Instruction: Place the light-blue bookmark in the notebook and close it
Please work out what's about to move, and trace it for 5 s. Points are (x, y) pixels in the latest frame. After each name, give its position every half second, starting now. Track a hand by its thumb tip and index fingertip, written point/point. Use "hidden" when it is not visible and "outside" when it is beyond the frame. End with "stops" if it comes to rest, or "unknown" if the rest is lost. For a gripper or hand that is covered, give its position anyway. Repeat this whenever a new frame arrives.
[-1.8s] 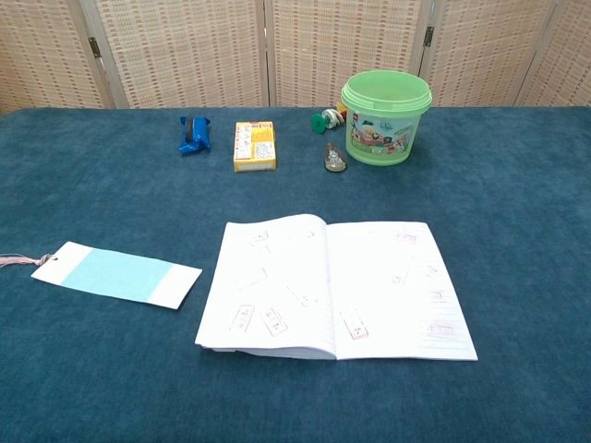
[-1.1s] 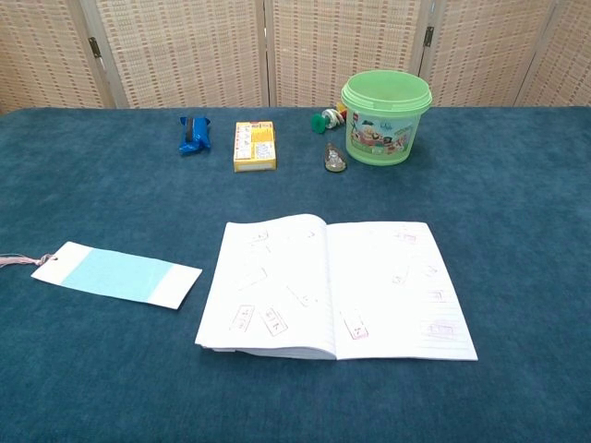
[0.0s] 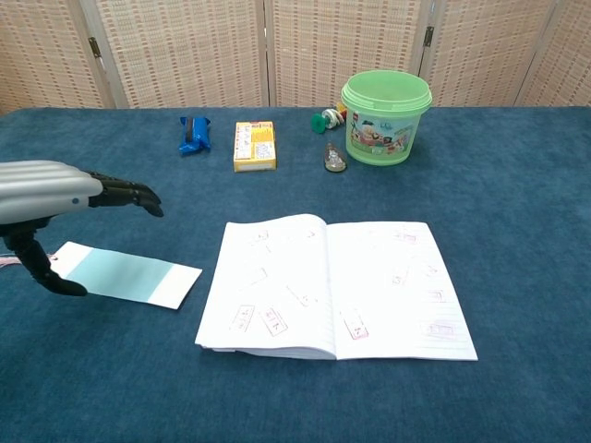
light-blue bookmark with pink tassel: (117, 275) (117, 275) (117, 275) (117, 275) (118, 274) (120, 271) (152, 251) (194, 235) (272, 224) (301, 177) (323, 202)
left robot hand: (86, 293)/(162, 215) (105, 298)/(166, 237) (112, 303)/(164, 254) (115, 302)/(162, 258) (120, 300)/(162, 258) (124, 298)/(163, 258) (148, 280)/(195, 240) (183, 266)/(236, 226) (260, 257)/(313, 218) (294, 206)/(335, 168) (314, 228)/(354, 193)

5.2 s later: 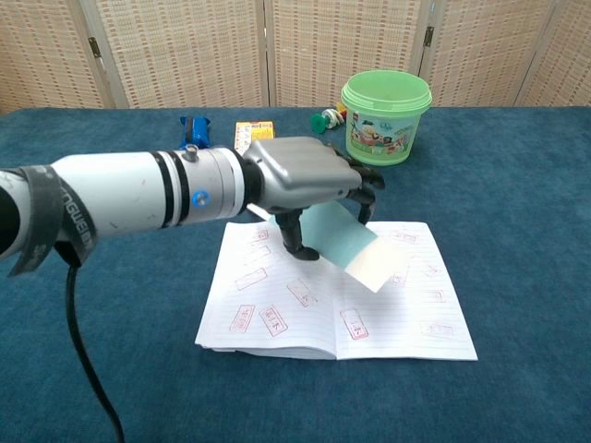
light-blue bookmark with pink tassel: (331, 231) (357, 282) (354, 286) (354, 287) (354, 287) (354, 287) (354, 287) (354, 287) (354, 287) (354, 287) (364, 283)
left robot hand: (318, 256)/(361, 223) (336, 300)/(386, 271) (327, 285)/(399, 231) (258, 206)/(303, 133) (134, 174)/(168, 102) (37, 176)/(67, 94) outside outside outside outside outside
right robot hand: outside outside outside outside outside (570, 243)/(495, 183) (422, 241)/(376, 230) (337, 249)/(310, 250) (304, 249)/(285, 253) (293, 252)/(275, 255) (327, 234)/(312, 238)

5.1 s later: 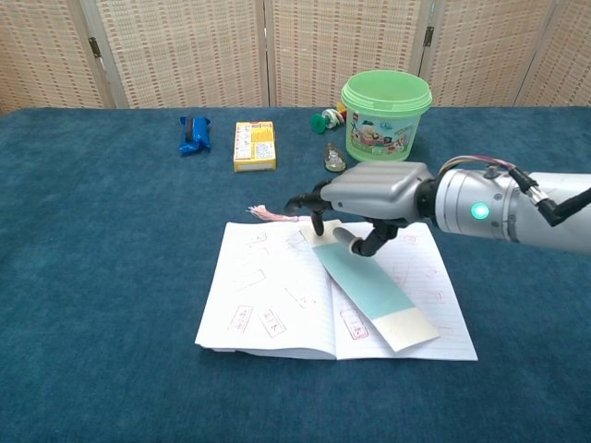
light-blue bookmark with pink tassel: (366, 282) (366, 282) (366, 282) (363, 283) (353, 283) (352, 281) (352, 281) (352, 281) (356, 282) (364, 284) (367, 284)
right robot hand: (334, 231)/(319, 234) (360, 228)/(340, 223) (427, 300)/(341, 217) (404, 321)/(318, 237) (377, 329)/(290, 244) (376, 315)/(294, 231) (378, 288)/(314, 226) (372, 278)/(329, 245) (376, 287)/(334, 257) (383, 289)/(343, 258) (382, 288)/(342, 256)

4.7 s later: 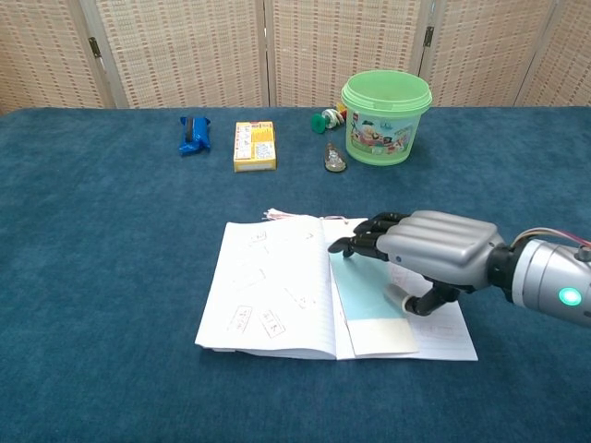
left robot hand: outside outside outside outside outside outside outside (30, 271)/(95, 186) (107, 325)/(183, 245) (170, 348)/(251, 272) (214, 353)/(293, 280)
right robot hand: (385, 288)/(346, 257) (380, 288)/(340, 256) (406, 321)/(340, 251) (418, 342)/(335, 251) (410, 346)/(326, 255) (427, 325)/(344, 231) (457, 292)/(378, 195) outside outside outside outside

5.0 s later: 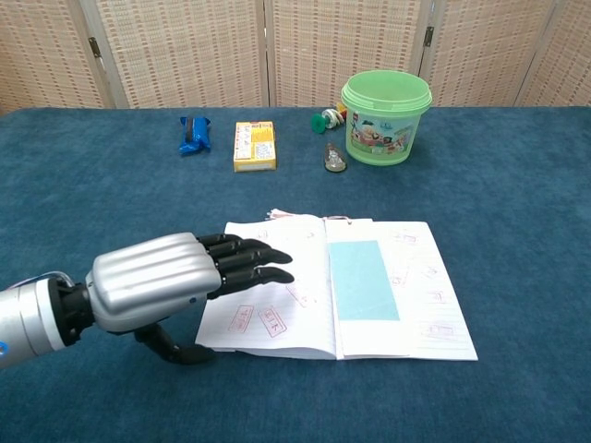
light-blue bookmark with pink tassel: (364, 284) (365, 284) (374, 278) (383, 270) (377, 269) (330, 276) (342, 286) (349, 293) hidden hidden hidden
notebook with yellow and white cover: (333, 289) (335, 288) (345, 281) (359, 270) (361, 267) (314, 271) (345, 279) (369, 288) (376, 296) stops
left robot hand: (214, 353)/(293, 280) (236, 348)/(309, 269) (256, 333)/(295, 289) (275, 307)/(290, 287) (279, 276)/(282, 270) (220, 269)/(225, 268) (270, 290)/(292, 283) (317, 301)/(375, 273) (302, 265)/(382, 197) (145, 196)/(179, 113) outside

